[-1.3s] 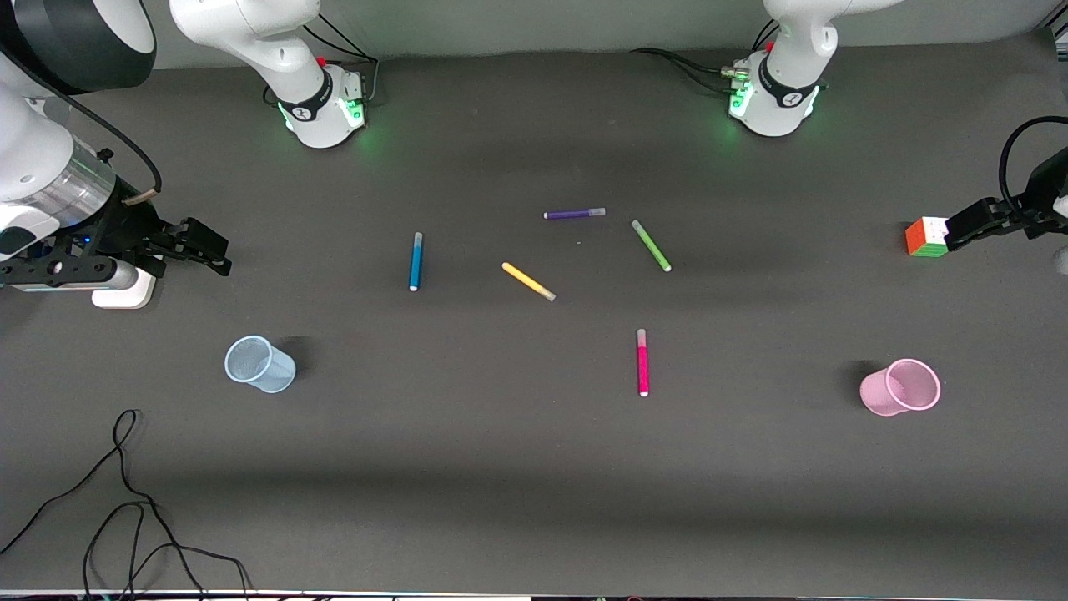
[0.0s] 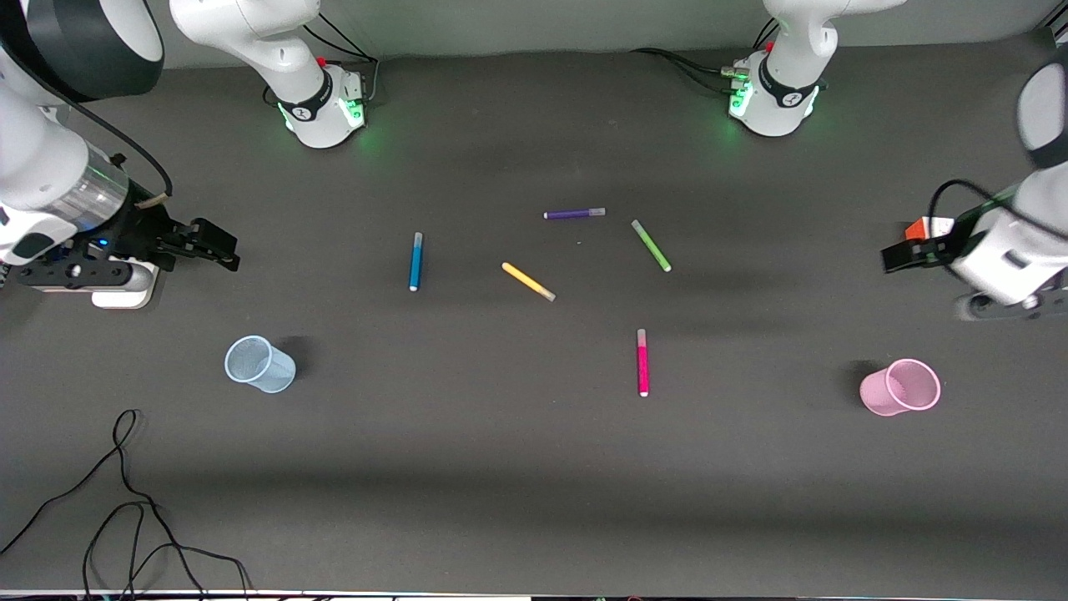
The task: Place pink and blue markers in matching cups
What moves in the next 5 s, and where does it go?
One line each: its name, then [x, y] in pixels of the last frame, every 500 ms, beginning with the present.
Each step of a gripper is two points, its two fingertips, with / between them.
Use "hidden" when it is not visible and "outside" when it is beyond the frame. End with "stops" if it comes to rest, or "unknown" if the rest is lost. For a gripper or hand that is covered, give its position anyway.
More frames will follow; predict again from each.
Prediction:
blue marker: [416, 262] [416, 262] [416, 262] [416, 262] [416, 262] [416, 262] [416, 263] [417, 264] [384, 280] [349, 296] [313, 315]
pink marker: [643, 362] [643, 362] [643, 362] [643, 362] hidden hidden hidden hidden hidden hidden [978, 357]
robot's left gripper: [889, 267]/[955, 261] [784, 279]/[842, 283] [690, 314]/[739, 320] [631, 335]/[676, 339] [629, 345]/[664, 347] [631, 345]/[659, 347] [633, 343]/[641, 344] [683, 345]/[692, 345] [854, 311]/[865, 311] [981, 306]/[993, 309] [976, 322]/[987, 328]
robot's right gripper: [176, 266]/[235, 265] [207, 265]/[263, 267] [268, 268]/[318, 268] [349, 270]/[393, 270] [386, 277]/[427, 279] [389, 274]/[428, 277] [401, 267]/[427, 269] [410, 271]/[417, 272] [409, 277]/[416, 277] [365, 293]/[373, 294] [281, 318]/[290, 321]

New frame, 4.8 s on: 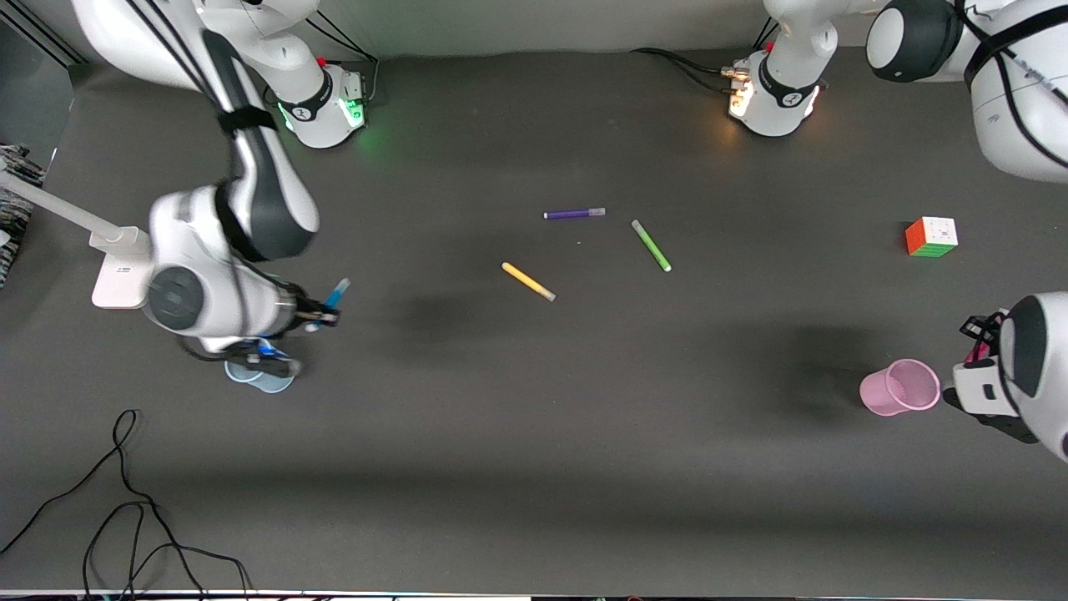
blue marker: [329, 305] [291, 327] [254, 349] [217, 371] [231, 369] [245, 367] stops
pink marker: [978, 357] hidden hidden hidden [903, 387] stops
robot's left gripper: [989, 323]/[1001, 328] [959, 335]/[968, 341] [967, 345]/[975, 352] [953, 351]/[961, 358] [938, 347]/[975, 383] [925, 327]/[982, 356] [909, 279]/[980, 290] [917, 224]/[991, 226] [925, 212]/[1000, 214] [914, 212]/[987, 211] [914, 211]/[987, 208]
robot's right gripper: [320, 308]/[328, 310] [243, 332]/[251, 335] [202, 360]/[209, 364] [212, 368]/[219, 372] [223, 367]/[231, 371] [213, 344]/[249, 360] [181, 305]/[231, 325] [144, 263]/[197, 285] [153, 243]/[204, 260] [155, 234]/[205, 248] [146, 243]/[200, 250]

